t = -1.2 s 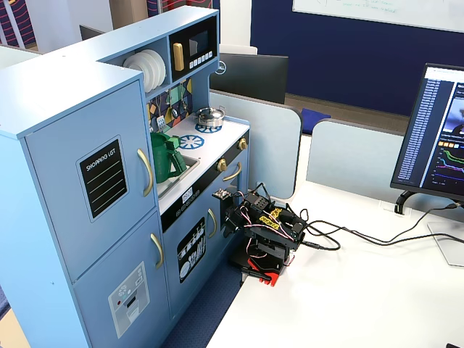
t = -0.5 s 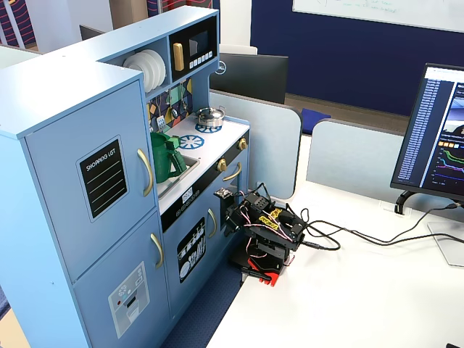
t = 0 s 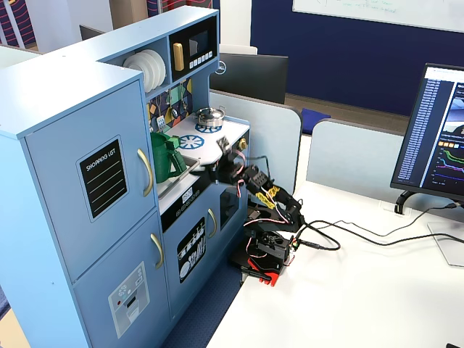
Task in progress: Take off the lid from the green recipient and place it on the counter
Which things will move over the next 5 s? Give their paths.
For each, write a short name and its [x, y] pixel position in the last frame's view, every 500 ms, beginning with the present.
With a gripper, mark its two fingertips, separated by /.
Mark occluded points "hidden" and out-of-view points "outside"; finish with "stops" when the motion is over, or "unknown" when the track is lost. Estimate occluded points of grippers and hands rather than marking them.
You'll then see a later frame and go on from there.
green lid: [159, 141] [159, 141] [159, 141] [158, 141] [162, 136] [184, 118] [190, 124] [193, 136] [194, 143] stops
black robot gripper: [190, 173]/[194, 169] [176, 155]/[191, 142] [168, 153]/[179, 140] [162, 148]/[172, 137] [168, 140]/[173, 135] [191, 122]/[197, 117] [198, 127]/[205, 123] [201, 139]/[208, 135] [205, 151]/[211, 147] [208, 165]/[215, 161] [212, 178]/[218, 174]

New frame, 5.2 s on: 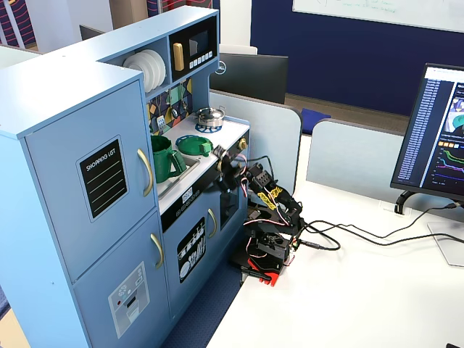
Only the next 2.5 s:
black robot gripper: [214, 183]/[220, 180] [216, 217]/[221, 220] [222, 234]/[225, 234] [223, 237]/[225, 236] stops

